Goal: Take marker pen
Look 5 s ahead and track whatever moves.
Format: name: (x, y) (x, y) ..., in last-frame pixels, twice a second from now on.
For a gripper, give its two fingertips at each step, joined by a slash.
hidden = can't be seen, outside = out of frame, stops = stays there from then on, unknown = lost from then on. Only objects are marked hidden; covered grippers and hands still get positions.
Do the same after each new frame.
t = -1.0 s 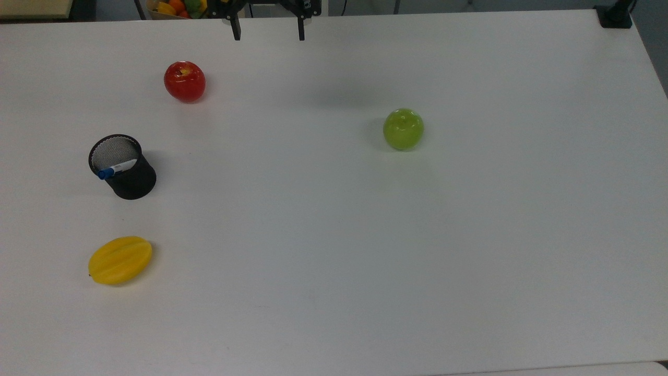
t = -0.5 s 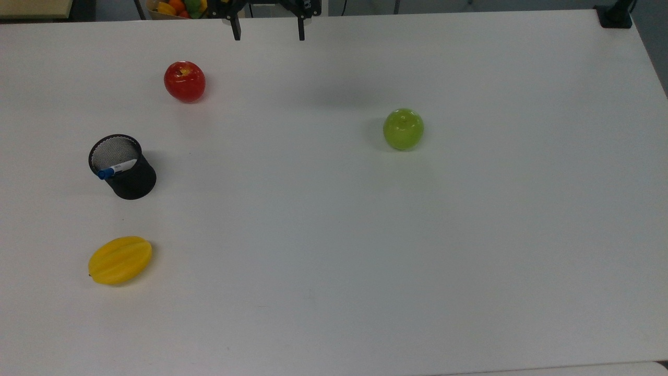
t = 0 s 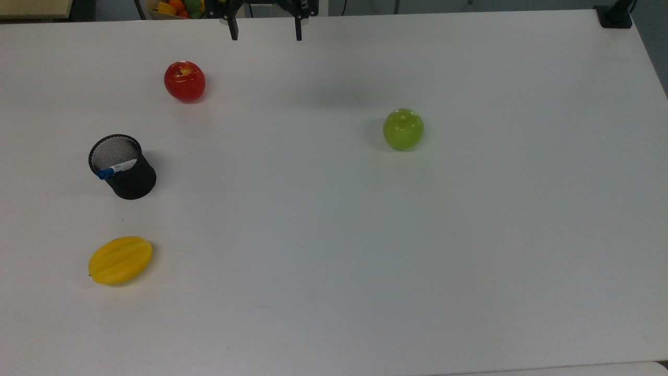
white marker with blue cap: (120, 167) (120, 167) (120, 167) (120, 167) (120, 167) (120, 167) (121, 167) (101, 158) (70, 116) (164, 118) (272, 134)
gripper: (237, 38)/(295, 39) (147, 47)/(204, 55) (87, 83)/(140, 98) (88, 130)/(131, 144) (83, 166)/(116, 177) (90, 178)/(117, 188) (101, 184)/(110, 187) (80, 171)/(90, 175) (32, 107)/(44, 111) (163, 125)/(174, 127) (282, 158)/(292, 159)

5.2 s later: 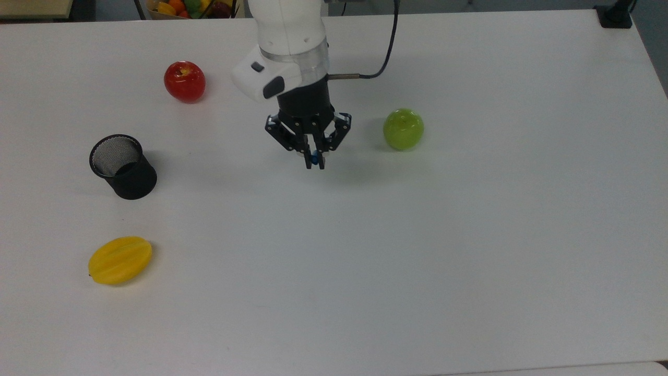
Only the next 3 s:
white marker with blue cap: (319, 141) (342, 154) (353, 166) (346, 174) (339, 174) (347, 174) (337, 174)
gripper: (312, 170)/(321, 170) (344, 195)/(353, 195) (351, 200)/(369, 199) (335, 199)/(382, 195) (324, 147)/(377, 144) (288, 18)/(345, 18) outside

